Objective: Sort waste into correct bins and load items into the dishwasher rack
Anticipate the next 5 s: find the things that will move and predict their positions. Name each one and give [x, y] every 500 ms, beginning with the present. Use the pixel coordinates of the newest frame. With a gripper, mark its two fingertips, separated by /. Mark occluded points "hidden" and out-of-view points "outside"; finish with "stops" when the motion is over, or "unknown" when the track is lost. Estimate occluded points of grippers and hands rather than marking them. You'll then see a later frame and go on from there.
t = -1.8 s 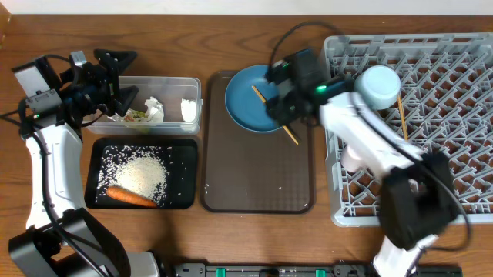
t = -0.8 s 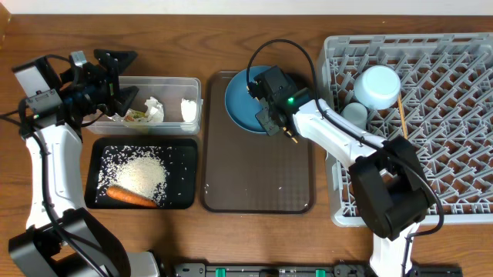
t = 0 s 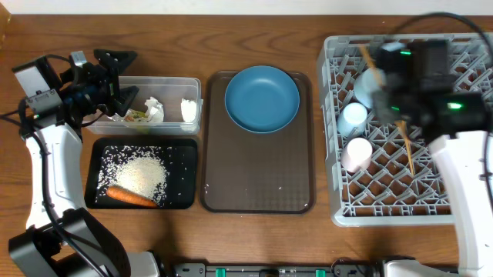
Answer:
wooden chopstick: [383, 87] [431, 122] [422, 125] [406, 137] [396, 157] stops
right gripper: [380, 91]/[383, 86] [428, 121]/[428, 115] [419, 122]/[418, 116] [416, 126]/[414, 109] [413, 124]/[411, 106] [347, 112]/[348, 95] [269, 119]/[260, 106] [237, 131]/[251, 113] [234, 121]/[250, 107] [233, 122]/[248, 109] [231, 123]/[246, 111]

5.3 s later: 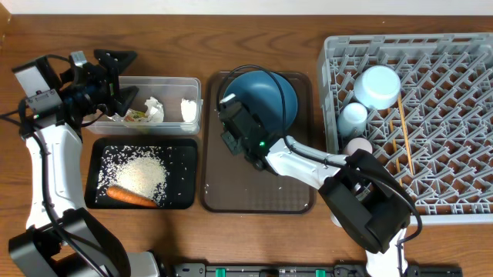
dark blue plate: [260, 104] [261, 103] [262, 103] [262, 103] [262, 103] [262, 103] [269, 107] [272, 109] [276, 78] [360, 79] [428, 81]
right gripper: [230, 124]/[245, 112] [231, 124]/[245, 113] [232, 123]/[245, 112] [232, 122]/[245, 111] [234, 123]/[244, 113] [235, 124]/[244, 116] [237, 124]/[244, 117] [238, 123]/[244, 118] [256, 101]/[263, 94] [353, 90]/[359, 86] [433, 83]/[437, 80]

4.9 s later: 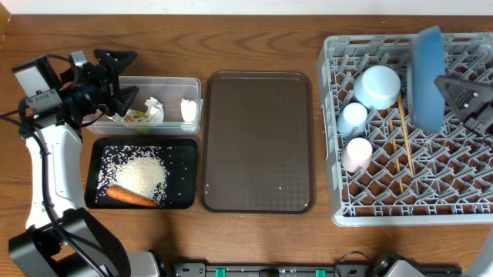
dark blue plate: [427, 80] [432, 86] [428, 80] [423, 69] [424, 67] [438, 76] [449, 83] [458, 88] [458, 96] [456, 103] [456, 103]
right gripper: [431, 82]/[436, 79] [437, 86]/[443, 84] [432, 82]/[437, 78] [428, 61]/[433, 59] [439, 40]/[445, 39] [455, 49]/[461, 50] [471, 67]/[476, 70] [471, 103]/[476, 107] [478, 117]/[483, 120] [477, 118]/[480, 116] [424, 102]/[423, 82]

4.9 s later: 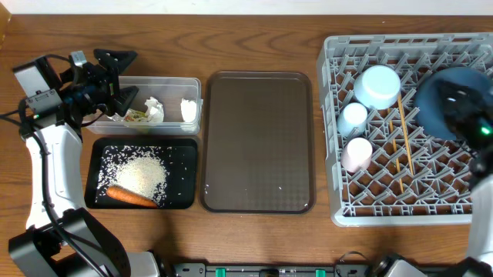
right gripper: [442, 100]/[441, 80] [352, 111]/[352, 88] [346, 132]/[348, 108] [344, 134]/[347, 108] [353, 139]/[357, 110] [375, 151]/[382, 116] [374, 153]/[391, 127] [367, 152]/[397, 140] [360, 152]/[401, 151] [355, 156]/[399, 155] [357, 158]/[402, 155]

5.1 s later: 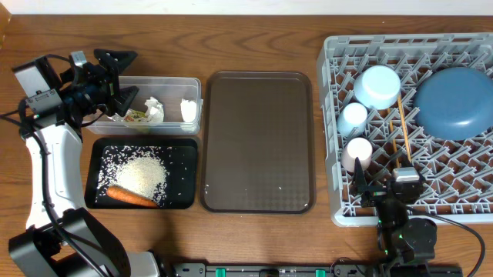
left gripper: [137, 54]/[139, 88] [137, 54]/[139, 88] [137, 54]/[139, 88] [140, 53]/[140, 86] [166, 70]/[167, 91] [196, 158]/[209, 198] [205, 189]/[219, 224] [197, 179]/[213, 186] [160, 161]/[179, 158] [134, 150]/[169, 148] [130, 155]/[173, 153]

